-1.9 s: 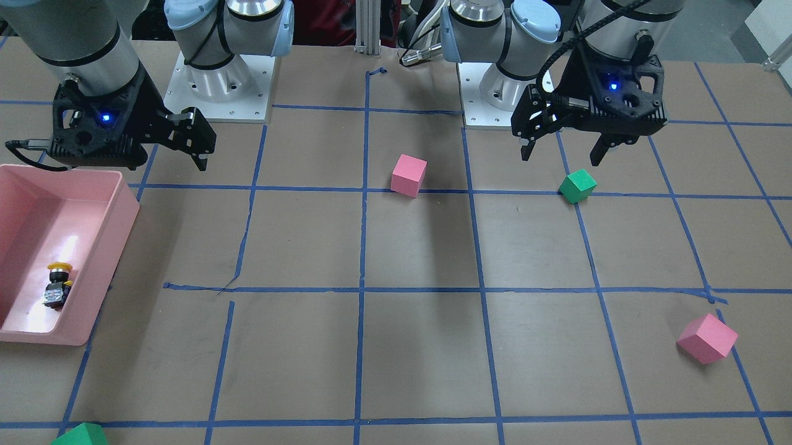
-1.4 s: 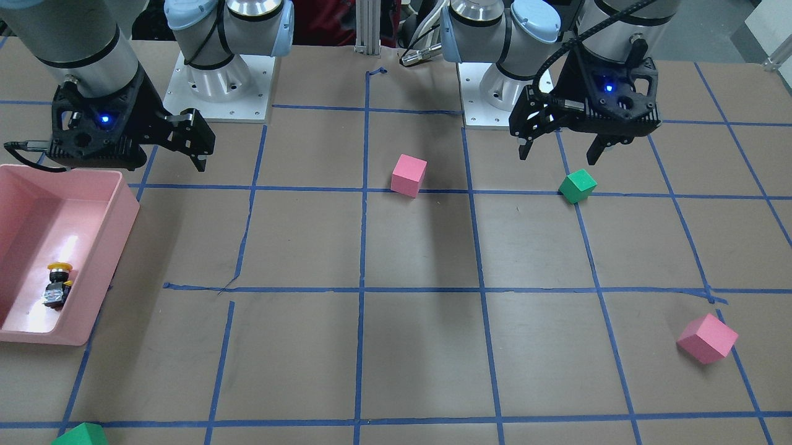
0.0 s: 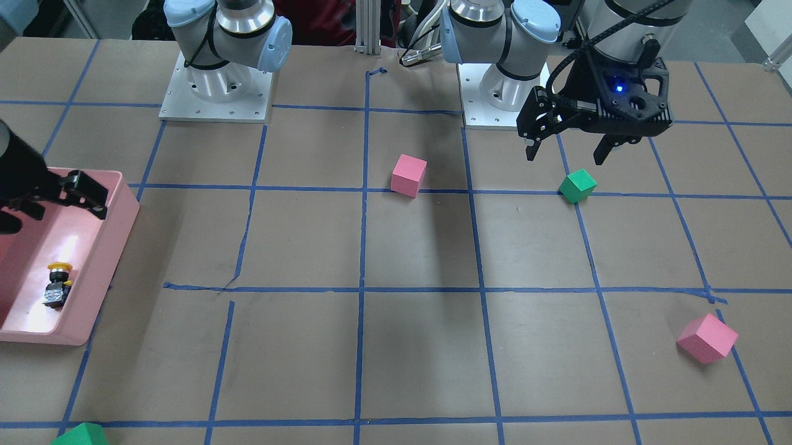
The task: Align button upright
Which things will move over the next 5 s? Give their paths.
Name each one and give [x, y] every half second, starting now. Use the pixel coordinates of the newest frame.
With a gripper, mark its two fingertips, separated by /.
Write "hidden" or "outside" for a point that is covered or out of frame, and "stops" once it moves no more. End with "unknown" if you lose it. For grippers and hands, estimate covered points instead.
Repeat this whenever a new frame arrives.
yellow-capped push button: [57, 284] [57, 284] [57, 284] [57, 284] [59, 286] [77, 296] [95, 307] [164, 319] [265, 332] [354, 342] [365, 339]
robot's right gripper: [107, 211]/[47, 211] [59, 249]/[6, 247] [59, 262]/[10, 257] [72, 269]/[28, 262] [72, 270]/[45, 266] [36, 257]/[17, 253] [58, 273]/[35, 270] [210, 306]/[189, 302] [319, 324]/[300, 318] [367, 322]/[349, 316] [381, 319]/[363, 313]

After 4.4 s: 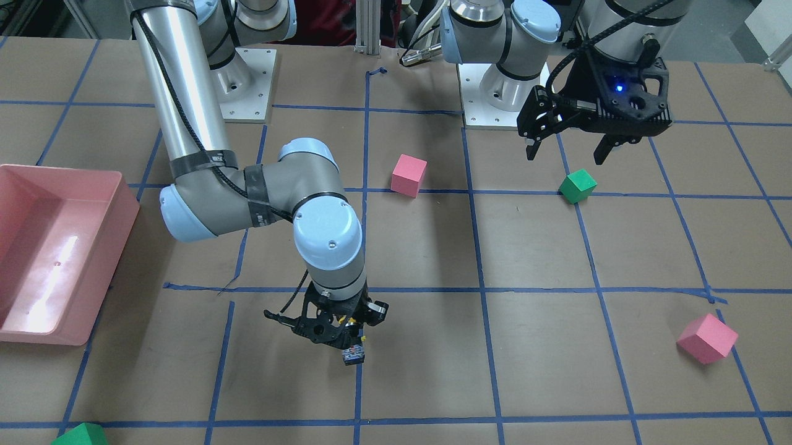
yellow-capped push button: [353, 342] [364, 339] [374, 336] stops
robot's left gripper: [599, 155]/[534, 155] [599, 155]/[534, 155] [598, 155]/[533, 154] [595, 152]/[531, 152] [596, 154]/[533, 153] [595, 154]/[532, 154] [594, 157]/[532, 157] [566, 189]/[510, 189] [514, 228]/[463, 231] [473, 275]/[424, 279] [445, 308]/[397, 311]
robot's right gripper: [365, 323]/[347, 317] [380, 319]/[362, 313] [394, 318]/[351, 307] [346, 292]/[293, 287] [232, 222]/[172, 214] [231, 170]/[170, 164] [235, 163]/[174, 160] [213, 163]/[149, 158] stops

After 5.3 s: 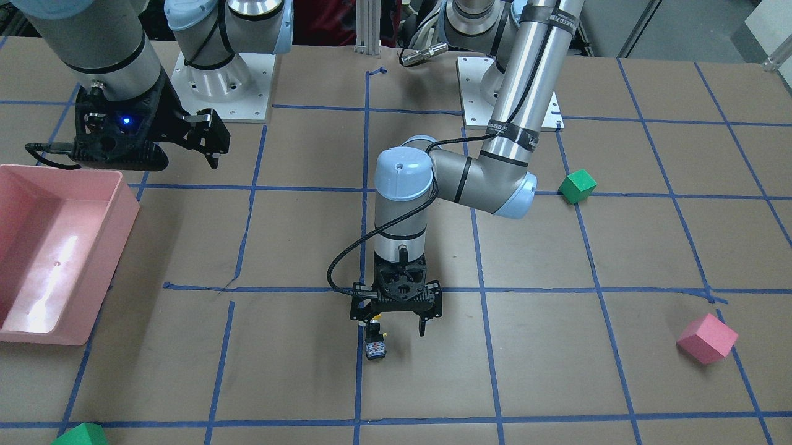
yellow-capped push button: [374, 336] [374, 336] [374, 336] [374, 336] [374, 336] [374, 336] [376, 329] [377, 322] [376, 312] [366, 292] [361, 282]
robot's left gripper: [431, 323]/[383, 327] [421, 342]/[374, 345] [417, 349]/[373, 352] [411, 336]/[368, 339] [405, 322]/[362, 327] [398, 313]/[356, 319] [391, 319]/[371, 322] [392, 319]/[371, 322] [394, 292]/[373, 295] [376, 268]/[357, 275] [375, 263]/[357, 273]

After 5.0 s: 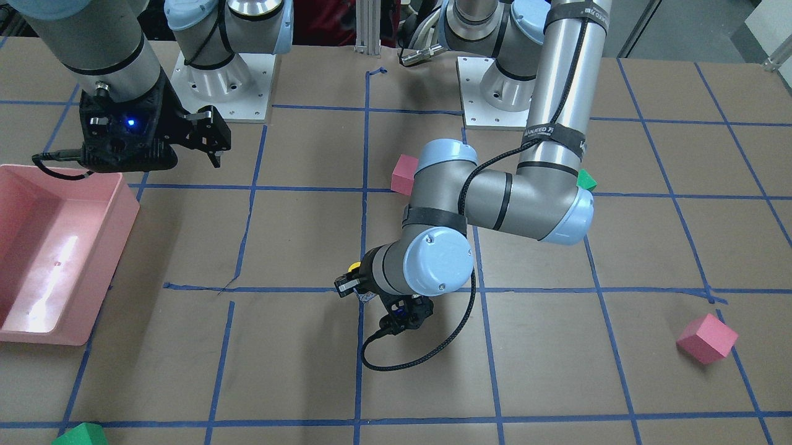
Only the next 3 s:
robot's left gripper: [375, 263]/[358, 273] [370, 271]/[354, 282] [376, 270]/[356, 284] [423, 253]/[383, 279] [511, 190]/[457, 199] [545, 162]/[485, 162] [558, 158]/[497, 158]

